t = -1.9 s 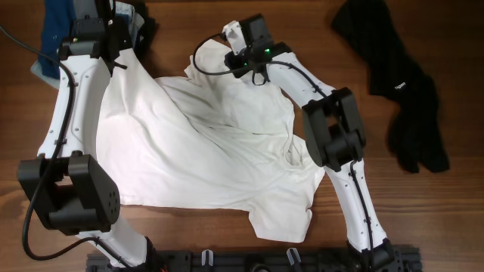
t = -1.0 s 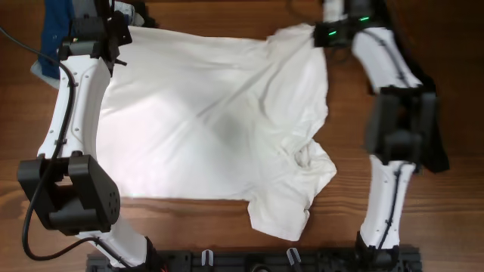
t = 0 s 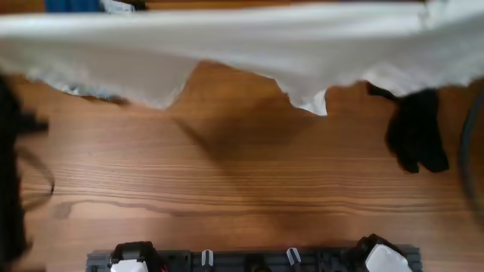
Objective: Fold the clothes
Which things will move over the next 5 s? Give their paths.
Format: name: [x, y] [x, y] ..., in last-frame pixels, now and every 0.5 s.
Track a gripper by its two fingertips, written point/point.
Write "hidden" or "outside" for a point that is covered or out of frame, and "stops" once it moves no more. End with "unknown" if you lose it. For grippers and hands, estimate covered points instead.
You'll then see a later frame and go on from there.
white t-shirt with black print: [242, 47] [242, 121] [249, 106] [252, 93] [249, 96] [251, 115] [251, 119] stops
robot's left gripper: outside outside outside [99, 0]/[99, 0] [106, 17]/[106, 17] [112, 59]/[112, 59] [115, 69]/[115, 69] [116, 73]/[121, 72] [104, 77]/[136, 72] [90, 92]/[131, 74] [117, 146]/[145, 122]
robot's right gripper: outside outside outside [385, 5]/[385, 5] [371, 26]/[371, 26] [367, 58]/[367, 58] [357, 88]/[358, 88] [356, 93]/[358, 94] [348, 89]/[371, 99] [363, 80]/[400, 92] [331, 106]/[368, 119]

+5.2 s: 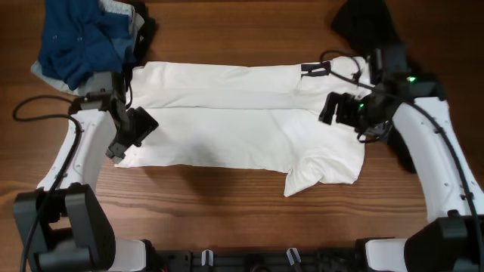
white t-shirt with black print: [252, 120] [252, 120] [252, 121] [252, 122] [252, 122] [252, 122] [252, 120] [251, 115] [252, 109] [254, 105] [256, 104]
robot's left gripper: [124, 150]/[147, 128] [131, 162]/[148, 142] [135, 160]/[147, 146] [140, 152]/[140, 152] [140, 152]/[140, 152] [140, 151]/[140, 151] [140, 153]/[140, 152] [140, 156]/[140, 156] [138, 136]/[138, 136] [136, 113]/[136, 113] [128, 125]/[150, 100]
robot's right gripper: [320, 118]/[355, 130] [314, 118]/[348, 130] [315, 121]/[348, 133] [318, 128]/[346, 139] [304, 158]/[323, 163] [292, 187]/[313, 194] [314, 185]/[314, 185] [344, 158]/[345, 158] [336, 115]/[337, 115] [335, 103]/[335, 103] [341, 103]/[341, 103]

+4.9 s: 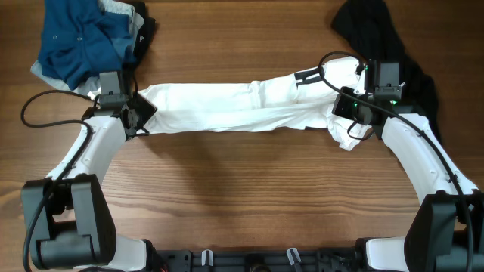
robot's left gripper: [130, 121]/[146, 104] [127, 125]/[150, 100] [127, 128]/[150, 102] [127, 128]/[150, 102] [127, 128]/[150, 102] [127, 128]/[150, 102] [127, 128]/[150, 103] [127, 129]/[151, 104] [129, 120]/[159, 104] [130, 121]/[163, 110] [136, 118]/[161, 110]
robot's right gripper: [341, 103]/[341, 103] [333, 86]/[351, 92] [334, 129]/[360, 137] [333, 143]/[351, 150] [336, 145]/[346, 148] [353, 134]/[353, 134] [358, 94]/[358, 94] [335, 96]/[370, 102] [333, 72]/[369, 77] [331, 76]/[366, 81] [330, 76]/[366, 82]

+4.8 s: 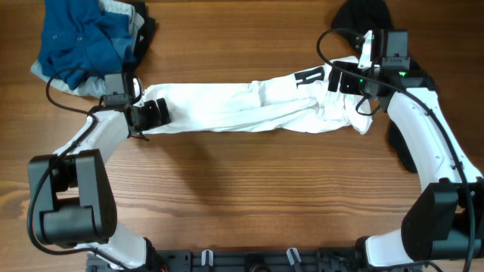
white t-shirt with black print: [257, 104] [256, 105] [253, 108] [264, 108] [280, 106] [283, 106] [283, 106] [284, 106] [285, 106] [288, 106] [291, 101]
robot's left gripper: [134, 121]/[164, 111] [147, 114]/[148, 114] [130, 118]/[131, 118] [149, 101]/[149, 100] [225, 85]/[225, 85] [238, 94]/[260, 96] [220, 105]/[252, 106] [200, 112]/[233, 111] [194, 110]/[228, 109] [151, 113]/[185, 107] [121, 118]/[155, 107]
robot's right gripper: [331, 76]/[366, 82] [331, 77]/[365, 84] [326, 84]/[356, 91] [324, 85]/[352, 92] [323, 85]/[352, 93] [323, 85]/[352, 92] [330, 81]/[363, 90] [325, 91]/[356, 97] [336, 95]/[347, 98] [344, 104]/[345, 104] [354, 65]/[355, 65]

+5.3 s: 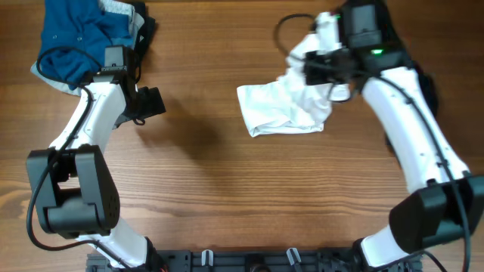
white t-shirt with black print: [293, 98] [281, 107] [281, 107] [281, 107] [281, 107] [281, 107] [279, 108] stops
robot's left gripper: [120, 118]/[155, 107] [121, 118]/[155, 107] [127, 115]/[160, 104] [128, 113]/[161, 102] [128, 113]/[161, 102] [128, 113]/[161, 102] [128, 112]/[161, 101] [128, 112]/[161, 101] [169, 101]/[198, 94] [216, 94]/[245, 97] [239, 102]/[268, 109]
robot's right gripper: [303, 69]/[304, 69] [241, 104]/[258, 99] [250, 99]/[268, 95] [280, 106]/[301, 105] [287, 100]/[289, 100] [284, 102]/[284, 102] [252, 116]/[252, 116] [235, 124]/[252, 117] [284, 84]/[316, 85] [317, 71]/[348, 79] [329, 72]/[360, 82]

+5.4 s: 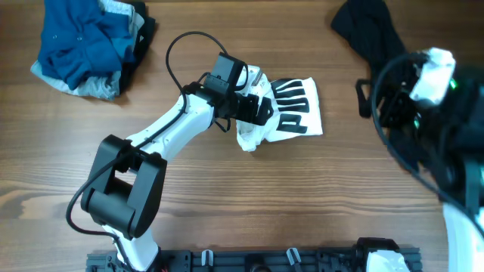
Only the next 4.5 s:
white t-shirt with black print: [277, 110] [277, 110] [277, 111] [278, 112] [263, 96] [224, 53] [150, 22] [68, 7] [52, 17] [53, 2]
robot's left gripper: [242, 103]/[271, 111] [243, 98]/[272, 107] [240, 103]/[269, 110] [245, 101]/[266, 100] [258, 101]/[259, 101] [218, 37]/[219, 36] outside outside [36, 9]/[36, 9] outside
robot's right gripper: [359, 84]/[399, 92] [366, 107]/[408, 114] [364, 107]/[407, 114] [356, 106]/[396, 115] [356, 104]/[397, 113] [350, 100]/[389, 110] [311, 99]/[347, 102] [287, 110]/[321, 110] [284, 109]/[319, 109] [283, 107]/[317, 107]

